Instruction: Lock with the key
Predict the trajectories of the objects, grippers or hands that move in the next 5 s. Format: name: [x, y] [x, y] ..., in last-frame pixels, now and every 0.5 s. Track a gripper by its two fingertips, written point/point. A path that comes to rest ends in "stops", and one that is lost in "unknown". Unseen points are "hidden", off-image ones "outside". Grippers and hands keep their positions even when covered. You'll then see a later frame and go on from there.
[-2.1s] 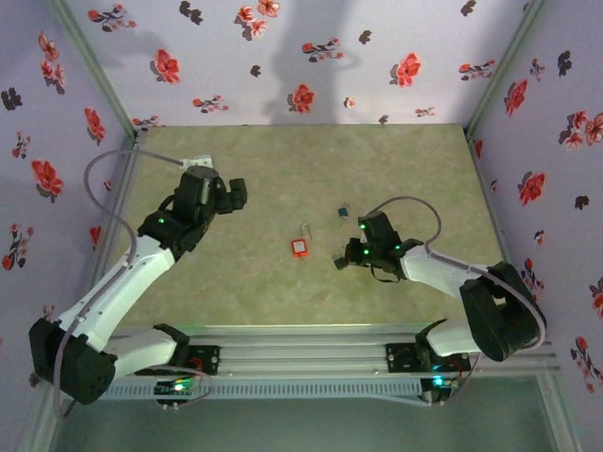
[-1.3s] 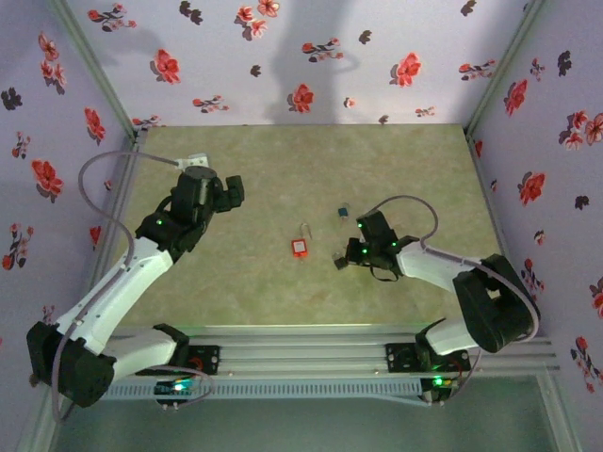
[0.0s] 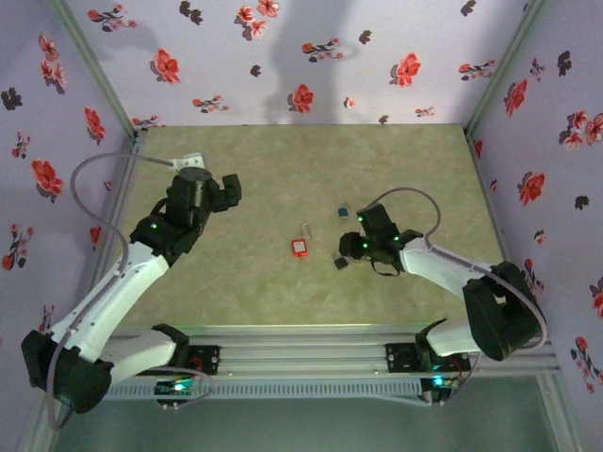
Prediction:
red padlock with key: [301, 244] [301, 244] [301, 244] [301, 244] [301, 244] hidden hidden hidden [296, 243] [290, 247] [283, 250]
robot's left gripper: [191, 186]/[229, 178] [186, 184]/[224, 176] [178, 182]/[217, 173] [178, 182]/[217, 173] [178, 183]/[217, 174] [179, 183]/[217, 174] [179, 183]/[218, 174] [181, 185]/[220, 176] [209, 201]/[242, 189] [247, 225]/[270, 212] [262, 226]/[281, 214]
robot's right gripper: [344, 246]/[358, 248] [298, 242]/[329, 240] [287, 249]/[316, 243] [290, 250]/[312, 244] [293, 251]/[308, 246] [295, 250]/[303, 247] [295, 249]/[304, 246] [296, 249]/[305, 246] [295, 252]/[302, 249] [288, 255]/[295, 252] [280, 264]/[286, 260]

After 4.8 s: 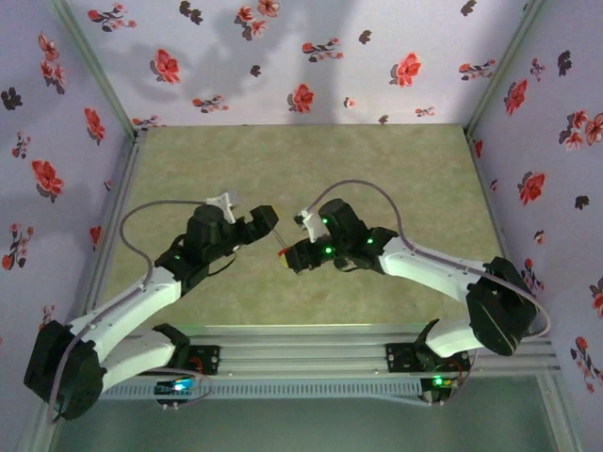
robot's left gripper: [256, 224]/[277, 212] [267, 228]/[285, 217] [274, 232]/[289, 222] [278, 235]/[290, 225] [278, 237]/[288, 229] [276, 238]/[284, 232] [276, 241]/[283, 236] [273, 243]/[279, 240] [270, 241]/[274, 239] stops

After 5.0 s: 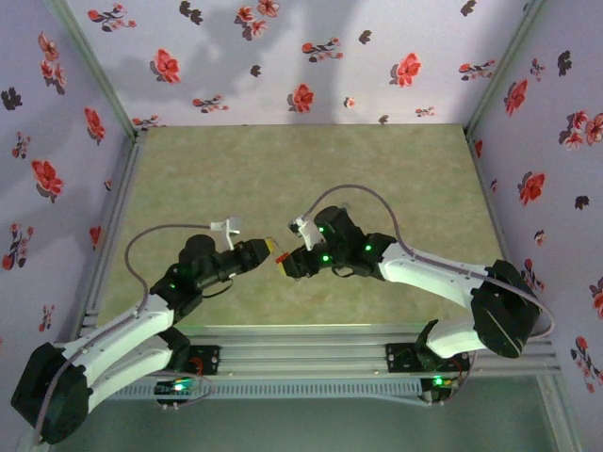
red padlock with key: [281, 254] [281, 254] [281, 254] [282, 254] [282, 254] [283, 256] [285, 258] [286, 260] [290, 260] stops
robot's left gripper: [269, 246]/[273, 244] [270, 245]/[273, 244] [272, 243]/[273, 243] [272, 243]/[273, 243] [273, 244]/[273, 244] [274, 246]/[275, 246] [279, 252]/[279, 251] [280, 254]/[280, 254] [285, 254]/[286, 254] [289, 257]/[290, 257] [287, 259]/[289, 259]
robot's right gripper: [282, 266]/[288, 261] [282, 266]/[288, 261] [283, 265]/[289, 261] [284, 265]/[291, 259] [284, 264]/[291, 258] [285, 265]/[291, 258] [287, 268]/[293, 261] [288, 270]/[294, 263] [293, 269]/[299, 262] [296, 272]/[302, 265] [295, 273]/[300, 267]

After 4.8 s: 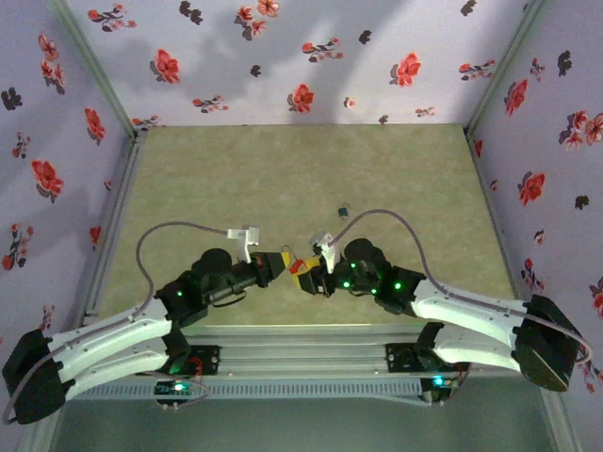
robot's left gripper: [290, 257]/[290, 257] [287, 276]/[293, 278] [262, 257]/[279, 260] [257, 257]/[282, 254] [261, 265]/[288, 259] [271, 272]/[292, 267] [280, 273]/[294, 270] stops
robot's right gripper: [296, 272]/[302, 265] [298, 254]/[305, 248] [297, 253]/[304, 247] [289, 266]/[295, 258] [286, 274]/[291, 266] [285, 277]/[291, 268] stops

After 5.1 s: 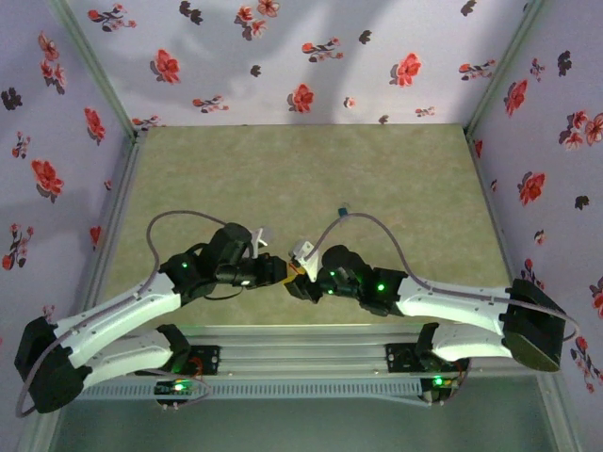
red padlock with key: [289, 266] [289, 266] [288, 266] [277, 261] [267, 257] [263, 250] [270, 238] [276, 235] [281, 234] stops
robot's left gripper: [285, 274]/[290, 272] [284, 273]/[290, 272] [287, 272]/[292, 270] [276, 265]/[281, 263] [264, 260]/[269, 257] [261, 251]/[264, 247] [270, 239]/[271, 236] [276, 236]/[277, 232] [281, 237]/[282, 233] stops
robot's right gripper: [284, 279]/[290, 270] [284, 279]/[290, 270] [279, 282]/[290, 265] [277, 283]/[294, 255] [293, 264]/[319, 240] [306, 227]/[334, 227] [319, 220]/[340, 238] [315, 220]/[330, 243] [306, 222]/[318, 240] [301, 224]/[308, 236] [301, 226]/[306, 234]

